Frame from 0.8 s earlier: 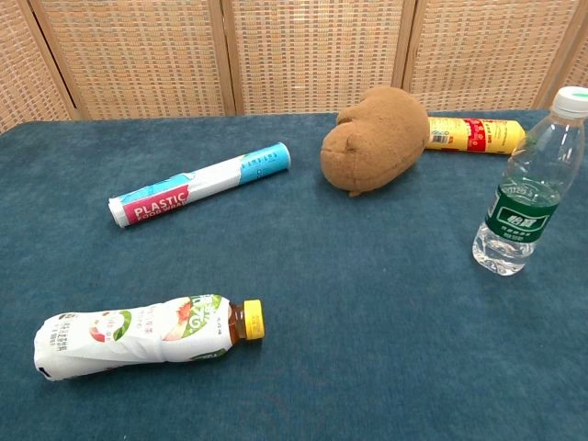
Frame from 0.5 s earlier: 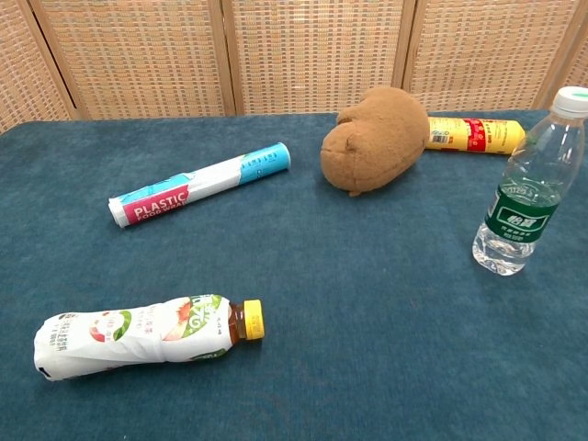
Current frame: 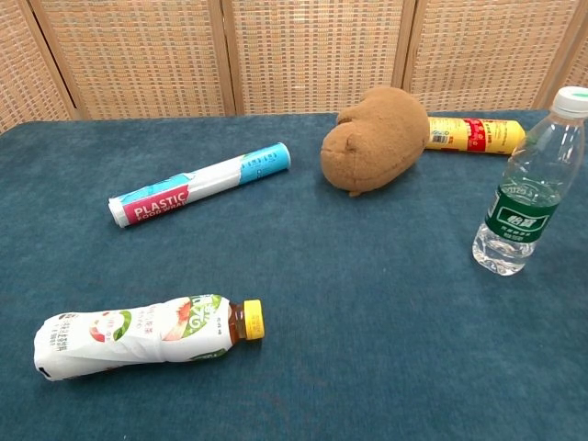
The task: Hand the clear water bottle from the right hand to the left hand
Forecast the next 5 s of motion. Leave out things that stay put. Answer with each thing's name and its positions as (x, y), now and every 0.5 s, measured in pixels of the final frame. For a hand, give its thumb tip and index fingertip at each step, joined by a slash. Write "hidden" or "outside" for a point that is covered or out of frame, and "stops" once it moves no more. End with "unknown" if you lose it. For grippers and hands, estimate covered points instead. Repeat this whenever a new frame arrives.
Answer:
clear water bottle with green label: (531, 184) (531, 184) (531, 184) (527, 168) (466, 123) (359, 101) (300, 100) (293, 98) (296, 97) (291, 96) (277, 103)
left robot hand: outside outside outside outside outside (174, 131)/(204, 62) (229, 119)/(249, 68) (303, 125)/(308, 84) (332, 140)/(342, 105) (331, 128)/(331, 139) (317, 135)/(316, 146)
right robot hand: outside (557, 163)/(490, 87) (543, 164)/(500, 124) (529, 142)/(507, 130) (465, 76)/(448, 75) (345, 43)/(335, 40) (277, 40)/(272, 34) (265, 33)/(260, 27) (264, 23)/(259, 18) (263, 12)/(271, 1) outside

